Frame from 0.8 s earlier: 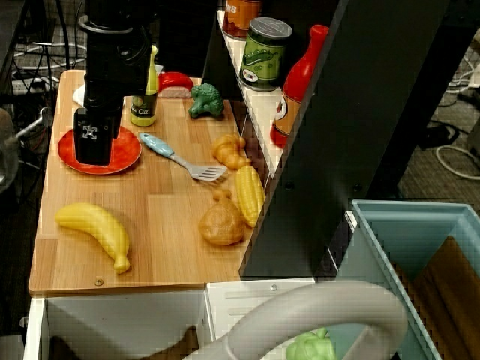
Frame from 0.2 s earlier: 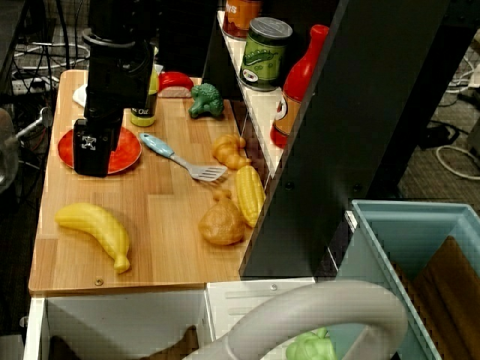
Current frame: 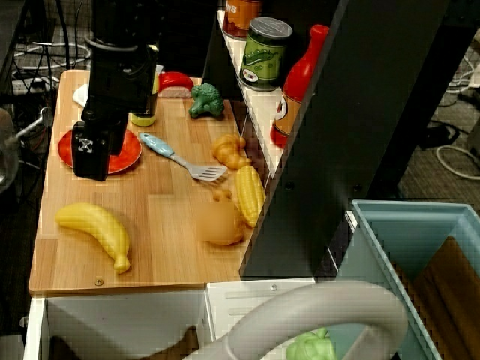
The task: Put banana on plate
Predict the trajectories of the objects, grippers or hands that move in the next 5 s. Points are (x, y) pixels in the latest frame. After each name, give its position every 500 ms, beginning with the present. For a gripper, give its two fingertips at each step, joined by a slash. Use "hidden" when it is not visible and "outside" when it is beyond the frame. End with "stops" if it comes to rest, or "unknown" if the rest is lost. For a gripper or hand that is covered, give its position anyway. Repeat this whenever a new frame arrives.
yellow toy banana: (98, 229) (98, 229) (98, 229) (98, 229) (98, 230) (99, 227) (100, 204) (100, 176) (117, 138) (134, 105) (129, 114)
black robot gripper: (90, 178)/(109, 153) (90, 189)/(115, 166) (84, 202)/(113, 179) (79, 218)/(105, 195) (72, 229)/(95, 205) (62, 229)/(81, 204) (62, 210)/(73, 188) (60, 181)/(72, 160) (80, 142)/(87, 123) (101, 110)/(102, 92) (99, 115)/(99, 97)

